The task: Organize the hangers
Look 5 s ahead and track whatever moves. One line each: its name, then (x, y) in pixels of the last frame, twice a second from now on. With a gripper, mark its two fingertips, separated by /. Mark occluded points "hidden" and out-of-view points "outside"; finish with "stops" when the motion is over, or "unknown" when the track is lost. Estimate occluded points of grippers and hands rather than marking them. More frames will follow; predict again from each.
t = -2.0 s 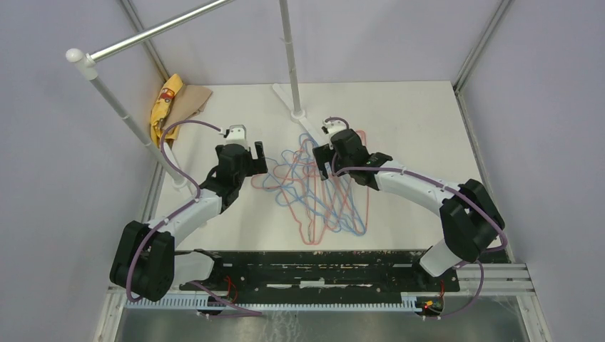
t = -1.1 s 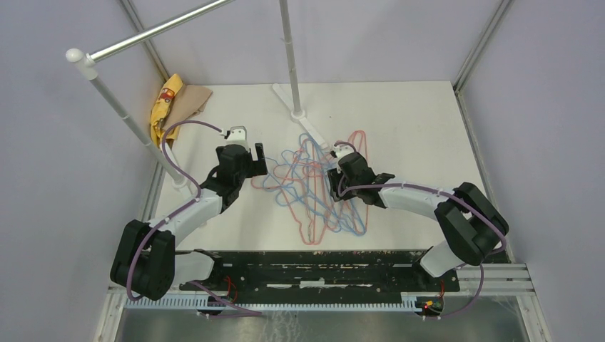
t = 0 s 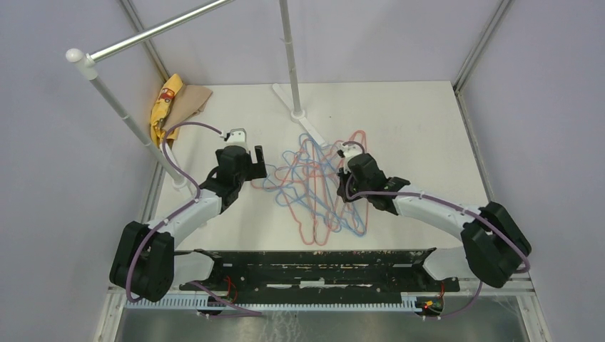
blue wire hanger: (313, 178) (311, 160) (293, 133) (271, 108) (257, 88) (250, 73) (253, 57) (246, 40) (255, 39) (263, 38) (273, 36)
robot's left gripper: (237, 165)/(262, 163) (251, 161)/(275, 159) (253, 170)/(276, 168) (253, 171)/(276, 169) (251, 170)/(274, 168) (250, 172)/(273, 170) (251, 176)/(274, 174) (250, 176)/(273, 174) (249, 177)/(272, 175) (249, 179)/(272, 176) (247, 183)/(271, 180)
robot's right gripper: (338, 192)/(338, 192) (340, 180)/(340, 180) (317, 143)/(317, 143) (296, 102)/(296, 102) (280, 78)/(280, 78) (279, 85)/(279, 85) (282, 60)/(282, 60) (263, 51)/(263, 51) (295, 43)/(295, 43) (296, 64)/(324, 52) (335, 98)/(366, 88)

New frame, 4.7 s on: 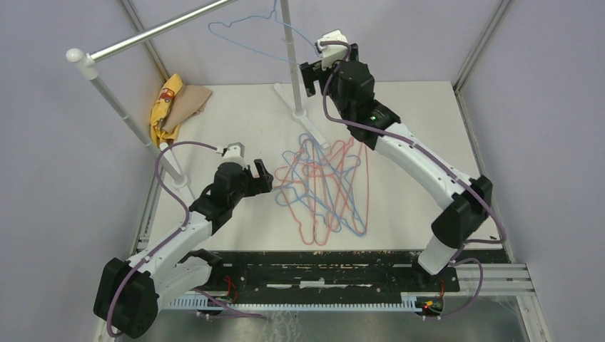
blue wire hanger: (268, 37) (276, 35) (283, 35) (277, 39) stops
blue wire hanger: (323, 189) (323, 189) (323, 189) (323, 189) (322, 189) (326, 186) (322, 184) (314, 183) (304, 178) (278, 155) (254, 118)
robot's left gripper: (248, 179)/(271, 176) (248, 185)/(271, 181) (248, 185)/(272, 182) (249, 186)/(273, 183) (249, 186)/(273, 183) (249, 186)/(273, 182) (249, 185)/(273, 181) (249, 185)/(272, 181) (249, 182)/(272, 178) (230, 178)/(254, 170) (221, 180)/(244, 170)
robot's right gripper: (308, 70)/(337, 58) (345, 141)/(363, 135) (356, 191)/(366, 190) (349, 210)/(359, 209) (351, 207)/(351, 207) (358, 201)/(358, 201) (355, 200)/(355, 200) (329, 201)/(329, 201) (321, 203)/(321, 203) (303, 184)/(303, 184) (276, 145)/(276, 145)

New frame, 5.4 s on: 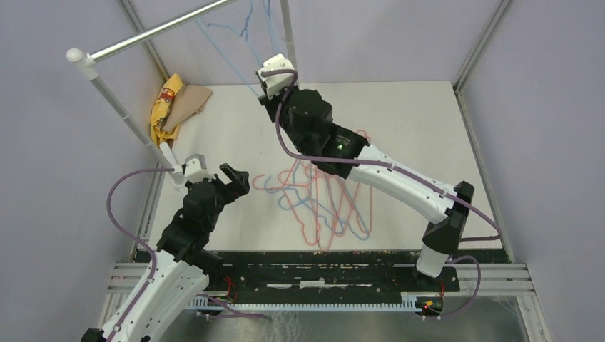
blue wire hanger: (238, 49) (234, 40) (254, 34) (267, 30) (275, 33) (279, 39) stops
pink wire hanger: (328, 189) (328, 189) (328, 189) (328, 189) (328, 189) (328, 189) (328, 189) (332, 179) (325, 165) (293, 149) (245, 116)
robot's left gripper: (223, 182)/(245, 172) (223, 183)/(246, 173) (224, 184)/(247, 174) (225, 184)/(248, 174) (231, 187)/(254, 177) (238, 188)/(261, 179) (241, 191)/(263, 183) stops
robot's right gripper: (266, 85)/(266, 85) (257, 69)/(257, 69) (278, 62)/(278, 62) (275, 84)/(300, 72) (312, 109)/(342, 98) (338, 174)/(355, 168) (327, 189)/(335, 186) (329, 191)/(329, 191) (324, 180)/(324, 180) (290, 168)/(290, 168) (237, 132)/(237, 132)

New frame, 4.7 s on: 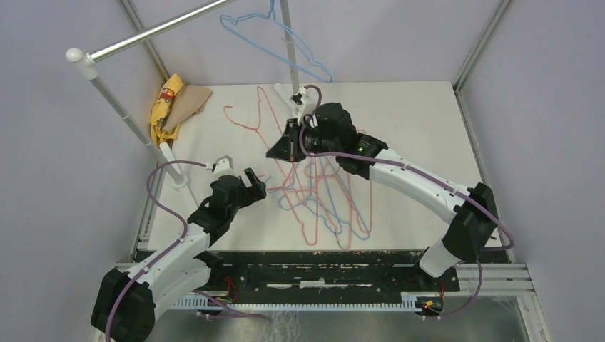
pink wire hanger: (274, 140) (220, 95) (203, 81) (204, 70) (204, 68) (202, 72) (202, 72) (201, 70) (206, 72) (203, 77) (215, 78)
pink wire hanger: (331, 194) (331, 194) (331, 194) (331, 194) (331, 194) (331, 194) (331, 194) (331, 194) (331, 194) (331, 193) (319, 177)
robot's left gripper: (241, 192)/(263, 184) (240, 191)/(262, 183) (239, 192)/(261, 183) (239, 193)/(261, 184) (237, 194)/(259, 186) (237, 195)/(259, 187) (236, 199)/(259, 191) (237, 202)/(260, 194) (238, 202)/(261, 194) (238, 199)/(261, 191) (257, 187)/(275, 184)
robot's right gripper: (268, 155)/(268, 155) (218, 111)/(218, 111) (198, 92)/(198, 92) (194, 76)/(194, 76) (202, 80)/(202, 80) (206, 97)/(222, 97) (238, 123)/(259, 114) (291, 166)/(313, 155) (319, 204)/(330, 197) (324, 208)/(324, 208) (320, 191)/(320, 191)

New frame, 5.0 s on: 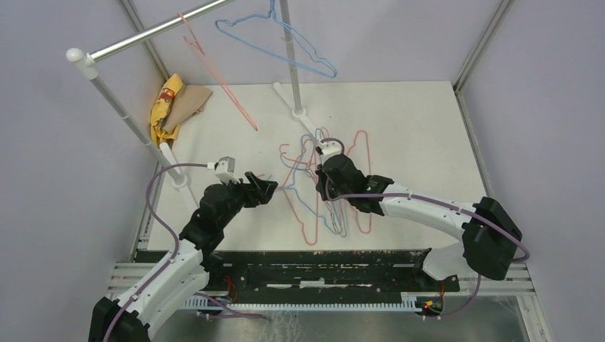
pink wire hanger: (216, 77) (206, 77) (214, 76) (209, 71) (202, 73) (200, 70) (203, 71) (203, 73) (204, 74) (202, 75) (208, 77)
pink wire hanger: (318, 176) (300, 169) (287, 162) (280, 159) (252, 145) (210, 160) (181, 129) (171, 98) (159, 80) (156, 81) (152, 86)
robot's left gripper: (259, 185)/(276, 183) (267, 189)/(283, 188) (275, 190)/(292, 191) (285, 196)/(290, 196) (270, 189)/(270, 189) (238, 198)/(238, 198) (219, 167)/(219, 167) (208, 146)/(208, 146) (195, 126)/(195, 126) (185, 127)/(185, 127) (185, 146)/(211, 132)
robot's right gripper: (318, 187)/(318, 187) (296, 184)/(296, 184) (275, 169)/(275, 169) (269, 169)/(269, 169) (270, 170)/(282, 169) (287, 169)/(306, 166) (299, 165)/(318, 160) (303, 162)/(323, 158) stops

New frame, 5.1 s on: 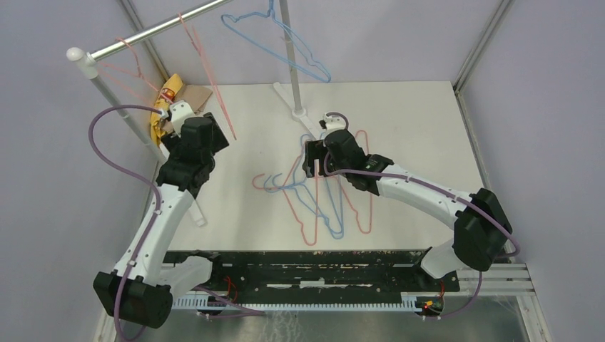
pink wire hanger: (210, 77) (204, 77) (204, 73) (203, 72) (201, 70) (203, 67) (201, 72) (206, 72) stops
pink wire hanger: (151, 87) (157, 90) (161, 99) (162, 93) (163, 101) (157, 96) (164, 97) (156, 94) (158, 96) (157, 98) (160, 94)
blue wire hanger: (318, 186) (318, 186) (318, 186) (319, 186) (325, 186) (332, 187) (332, 190) (330, 191) (331, 186) (332, 191) (333, 192)
blue wire hanger: (309, 188) (309, 188) (309, 188) (310, 188) (316, 188) (325, 190) (325, 194) stops
robot's left gripper: (187, 149)/(214, 135) (220, 171)/(247, 163) (234, 183)/(260, 177) (237, 185)/(263, 179) (236, 185)/(263, 179) (235, 187)/(261, 180) (235, 188)/(261, 181) (235, 190)/(261, 183) (236, 192)/(261, 186) stops
robot's right gripper: (304, 165)/(326, 161) (305, 177)/(322, 173) (306, 201)/(316, 197) (314, 205)/(315, 205) (320, 199)/(320, 199) (330, 206)/(330, 206) (323, 212)/(329, 210) (322, 206)/(322, 206) (336, 185)/(336, 185) (327, 196)/(339, 192) (319, 207)/(328, 204)

